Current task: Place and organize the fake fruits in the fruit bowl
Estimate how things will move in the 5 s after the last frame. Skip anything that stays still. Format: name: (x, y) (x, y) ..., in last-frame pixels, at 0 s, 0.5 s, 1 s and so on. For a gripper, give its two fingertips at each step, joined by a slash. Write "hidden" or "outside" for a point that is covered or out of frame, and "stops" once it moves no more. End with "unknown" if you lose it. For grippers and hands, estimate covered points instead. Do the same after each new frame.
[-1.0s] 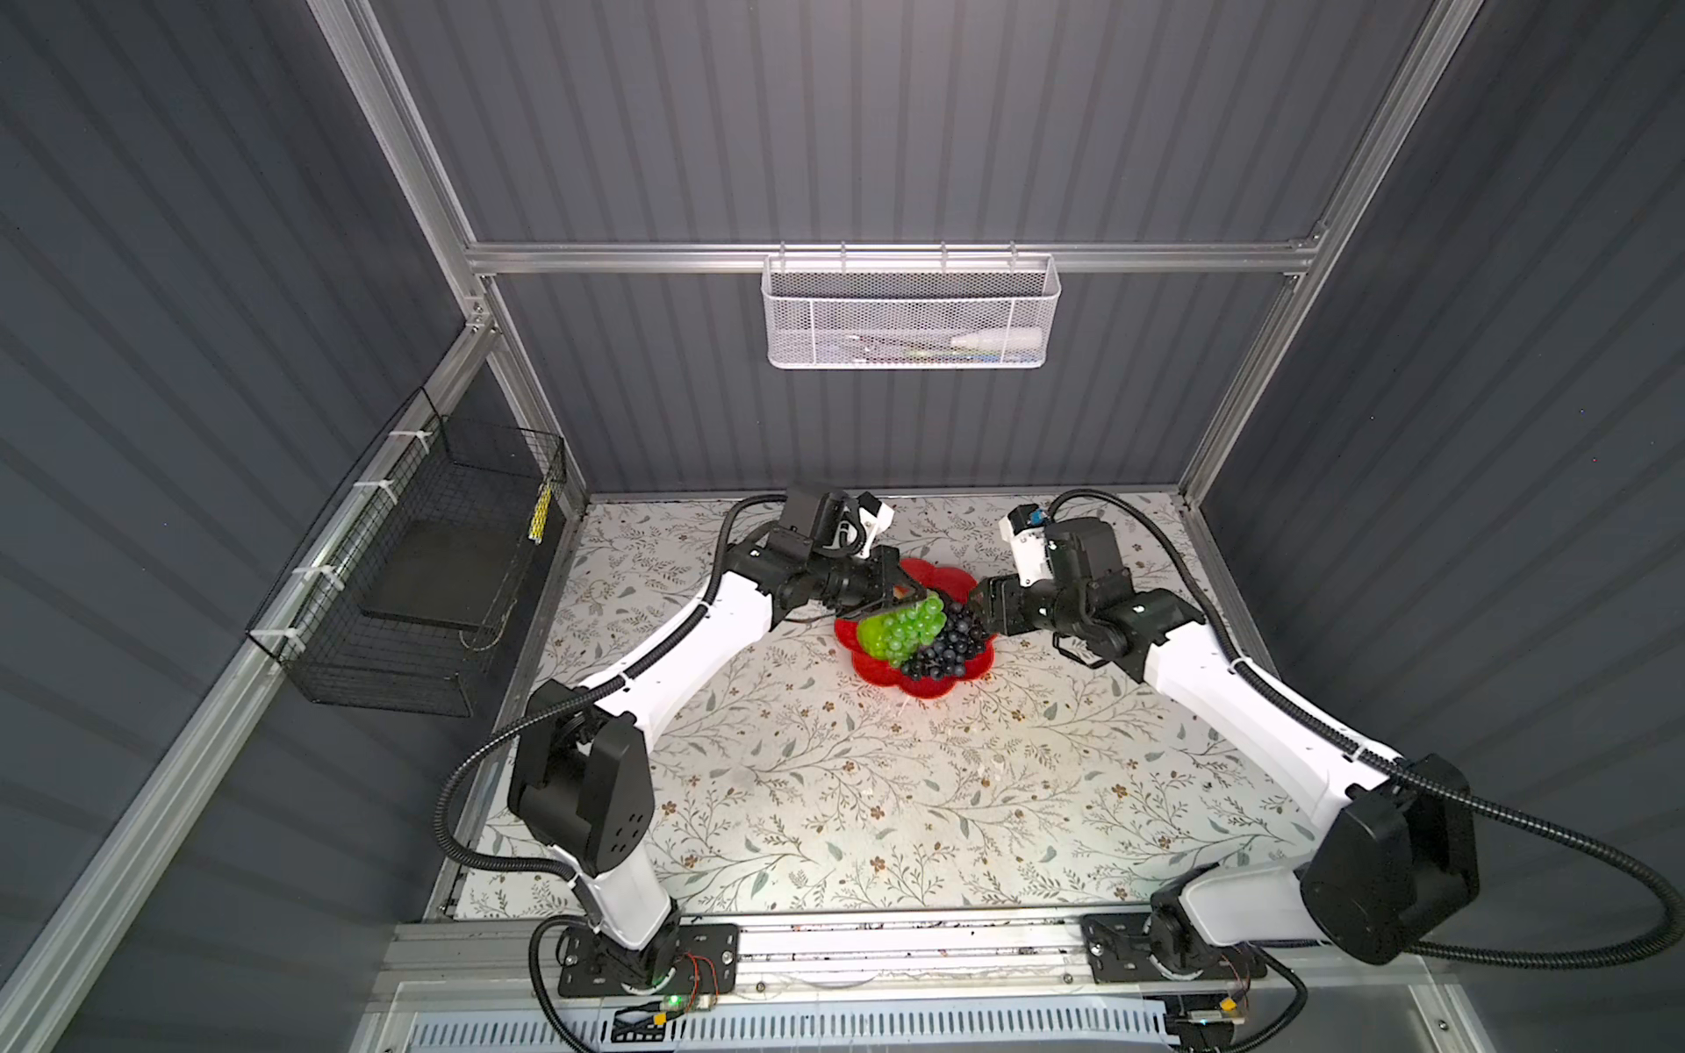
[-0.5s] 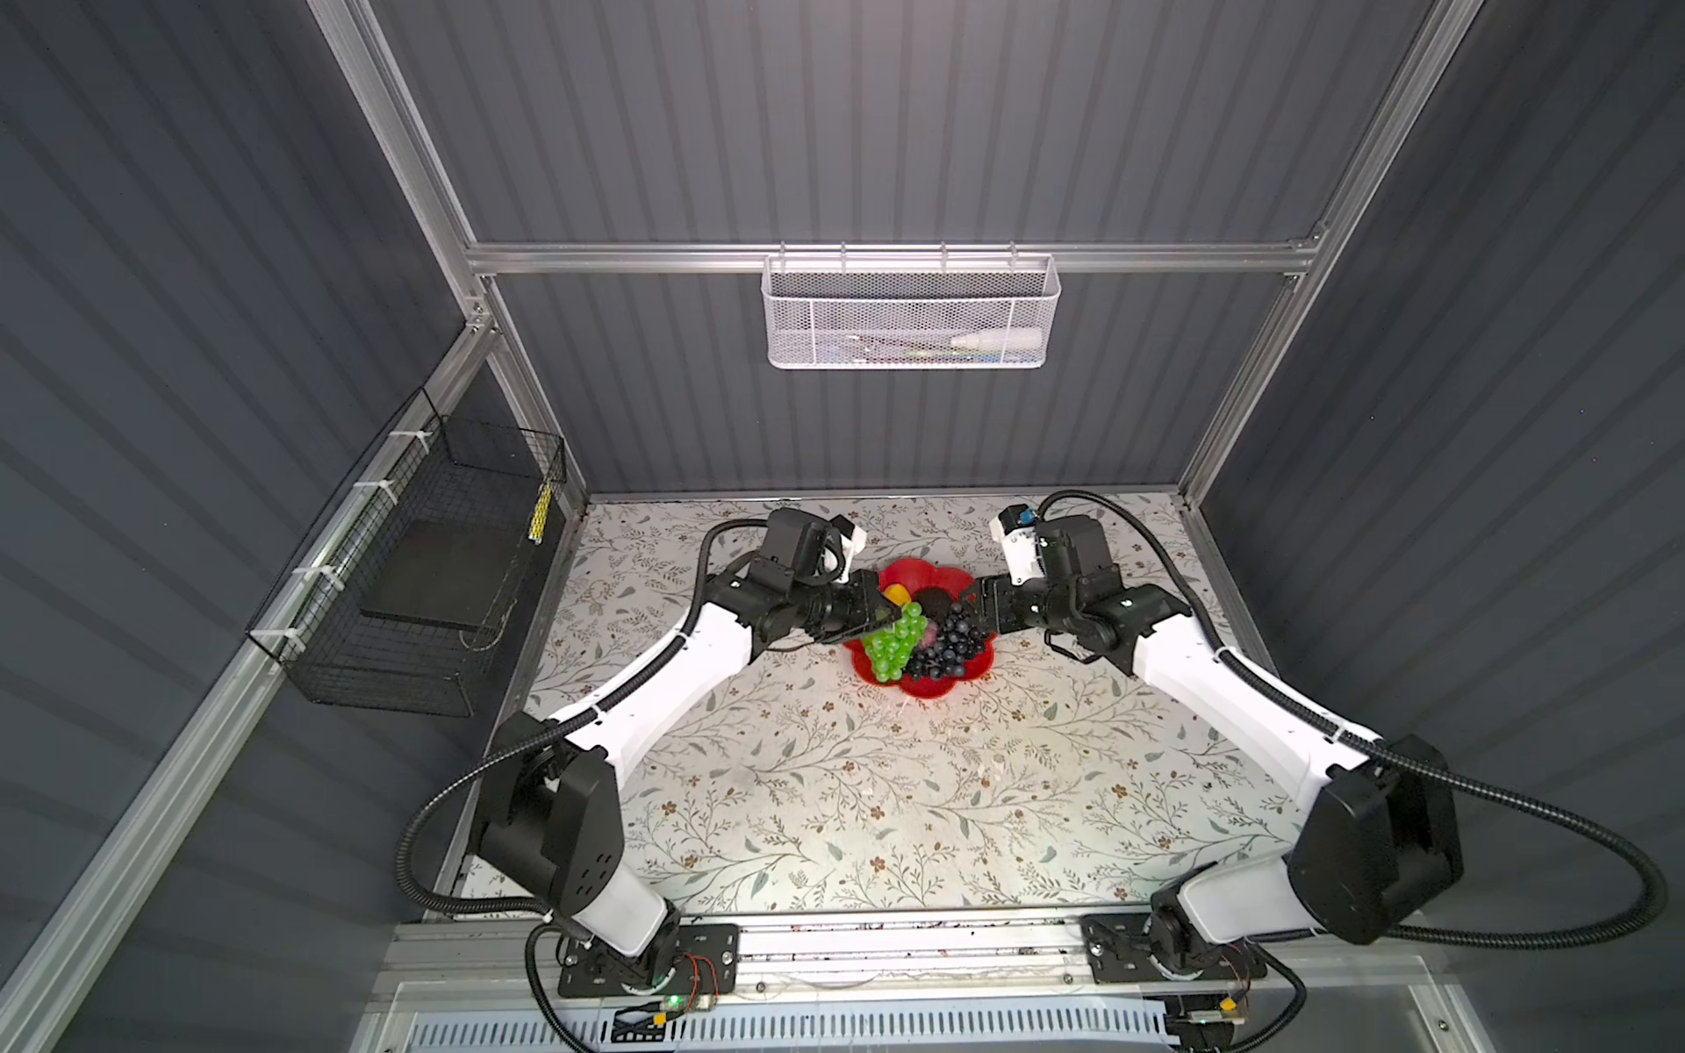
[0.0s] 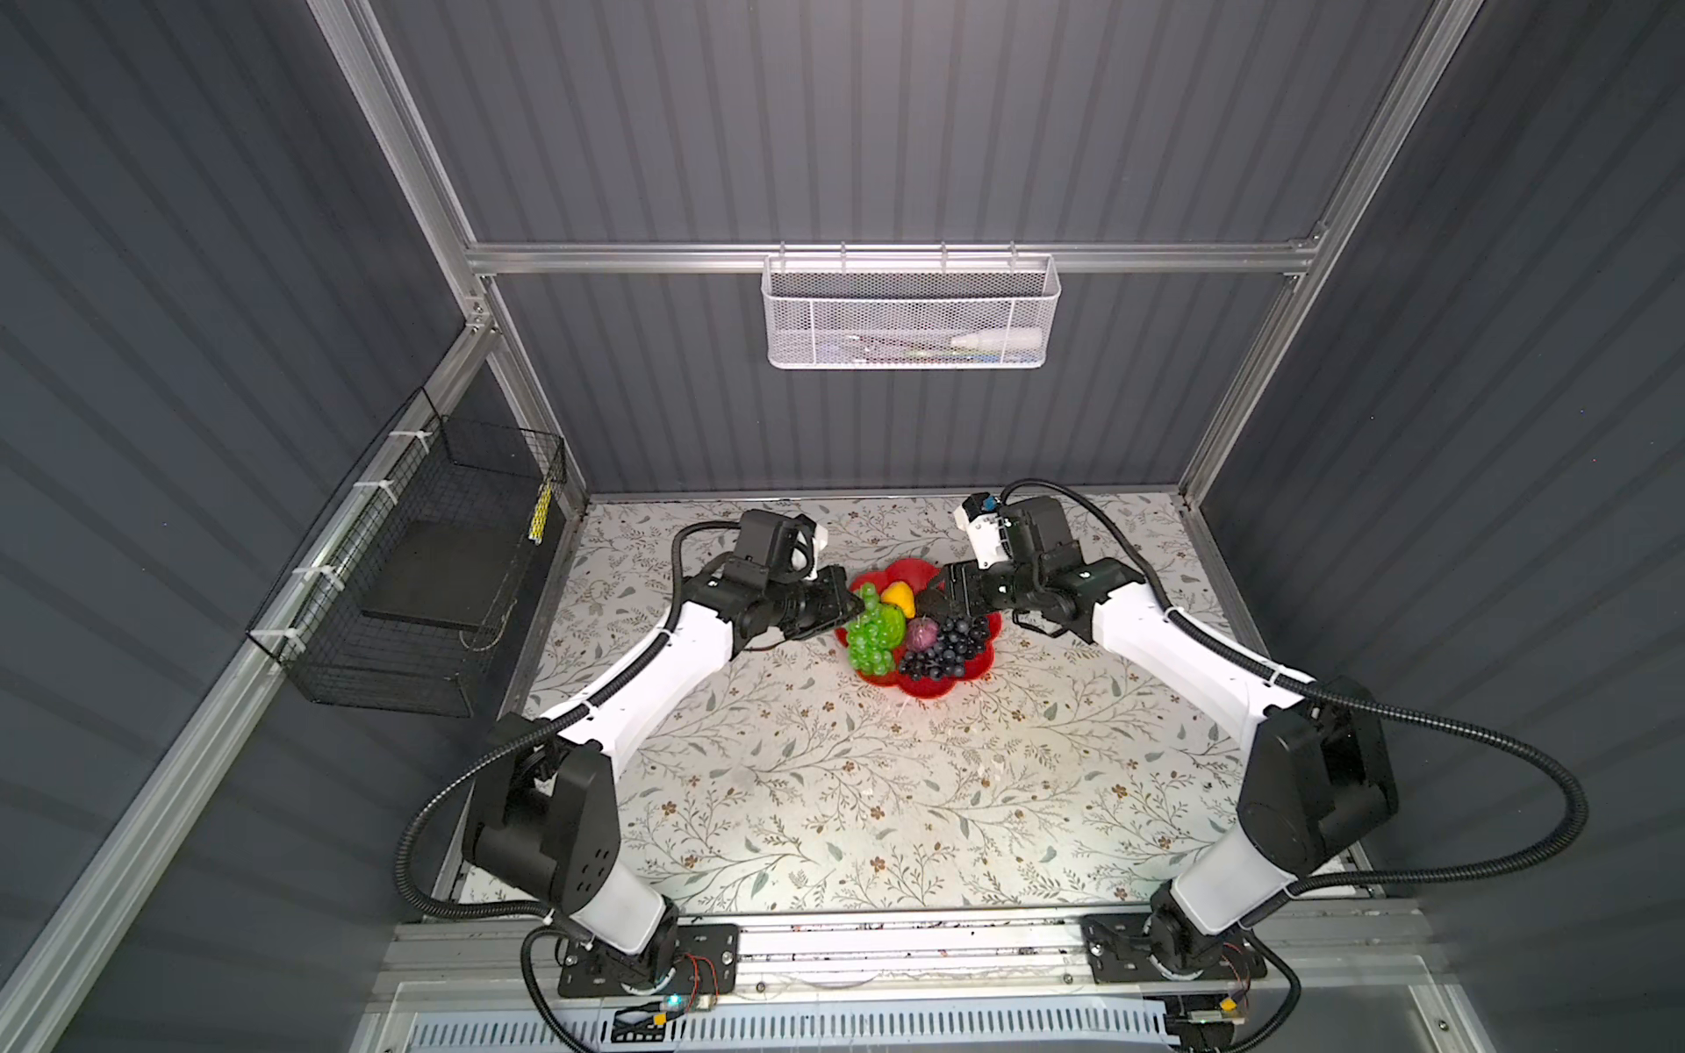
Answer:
robot's left gripper: (861, 606)/(862, 605) (858, 600)/(859, 600) (881, 596)/(882, 596) (893, 597)/(894, 597) (899, 601)/(900, 601) (896, 596)/(910, 592) (856, 582)/(891, 578) (825, 587)/(853, 581) (829, 590)/(842, 585) (847, 585)/(859, 580) (854, 589)/(866, 583)
robot's right gripper: (928, 588)/(961, 581) (925, 592)/(958, 585) (925, 608)/(958, 603) stops

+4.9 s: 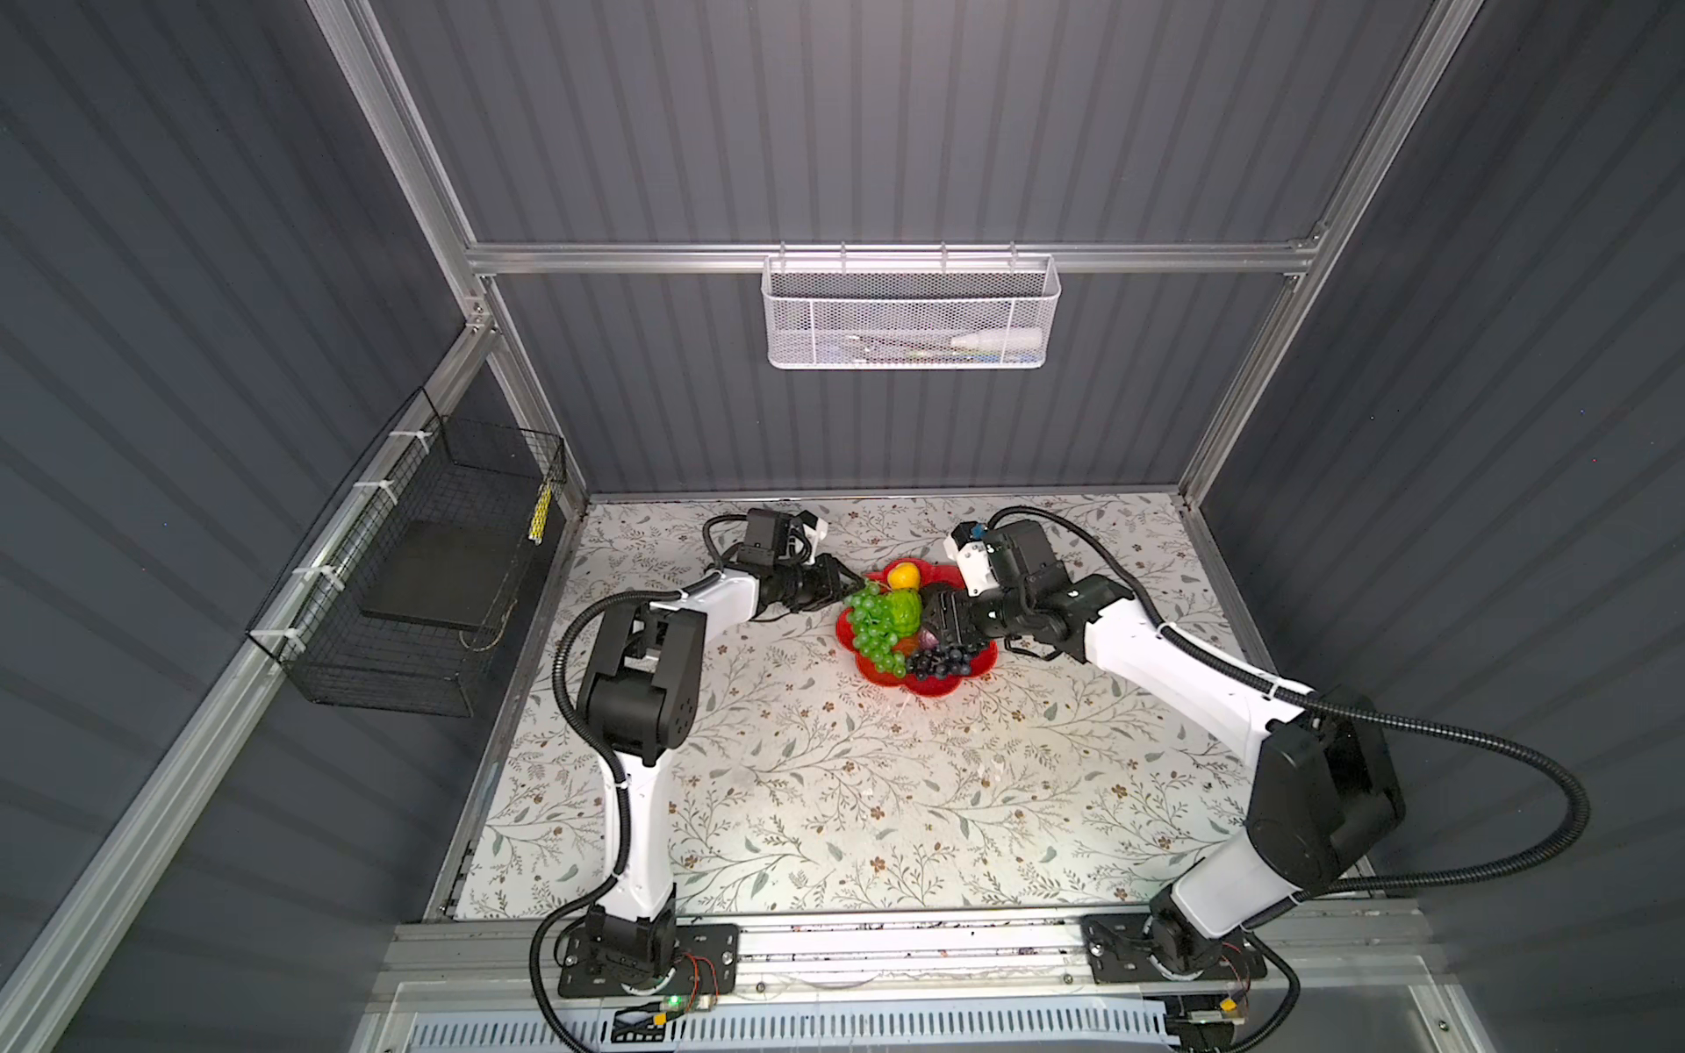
robot's left gripper: (854, 590)/(866, 584) (857, 589)/(868, 583) (870, 588)/(878, 585) (889, 582)/(897, 578) (887, 590)/(899, 585) (880, 590)/(903, 582) (863, 582)/(894, 576) (837, 587)/(874, 583) (714, 616)/(777, 610) (650, 664)/(714, 658) (648, 652)/(710, 645)
robot's right gripper: (921, 620)/(955, 614) (918, 622)/(953, 616) (918, 622)/(952, 616) (918, 623)/(952, 617) (918, 623)/(952, 617) (918, 623)/(952, 617) (920, 619)/(955, 612) (940, 617)/(980, 609) (1046, 590)/(1115, 584) (1098, 642)/(1164, 649) (1090, 631)/(1152, 636)

